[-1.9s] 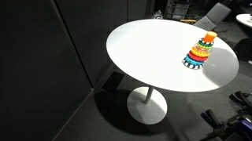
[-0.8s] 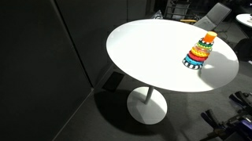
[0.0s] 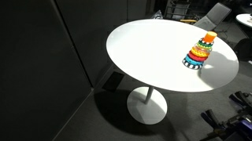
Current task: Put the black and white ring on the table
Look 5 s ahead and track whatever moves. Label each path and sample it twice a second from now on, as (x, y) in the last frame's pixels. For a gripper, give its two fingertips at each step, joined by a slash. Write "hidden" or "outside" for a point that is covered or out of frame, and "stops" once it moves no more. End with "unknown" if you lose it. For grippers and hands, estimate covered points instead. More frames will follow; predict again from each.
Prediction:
gripper: outside outside/(250, 3) (246, 8)/(240, 12) (237, 16)/(231, 20) (231, 23)/(222, 28) (229, 25)/(220, 31) (227, 27)/(219, 33) (221, 28)/(213, 34) (215, 32)/(207, 38) (213, 34)/(205, 40) (212, 34)/(204, 41)

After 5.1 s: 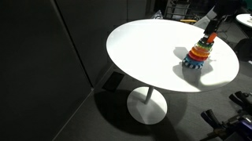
black and white ring: (207, 42) (207, 42) (207, 42) (207, 42) (207, 42) (207, 40) (207, 37) (208, 33) (210, 29) (208, 28) (203, 31)
gripper: (212, 35)/(204, 41) (211, 36)/(204, 43) (211, 37)/(204, 43) (211, 36)/(204, 43) (210, 39)/(203, 44) (209, 39)/(203, 43) (208, 35)/(203, 40) (210, 32)/(204, 36) (213, 27)/(207, 31) (210, 26)/(205, 31) (205, 29)/(200, 33)

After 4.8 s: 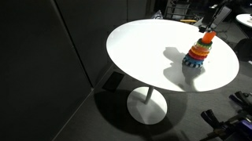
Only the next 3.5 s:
black and white ring: (205, 29) (201, 34) (199, 38) (198, 39) (196, 41) (190, 49) (182, 62) (177, 70)
gripper: (207, 27)/(202, 32) (202, 32)/(197, 37) (200, 37)/(195, 42) (200, 37)/(195, 42) (198, 39)/(193, 45) (192, 47)/(187, 53) (187, 54)/(182, 60) (188, 55)/(180, 63)

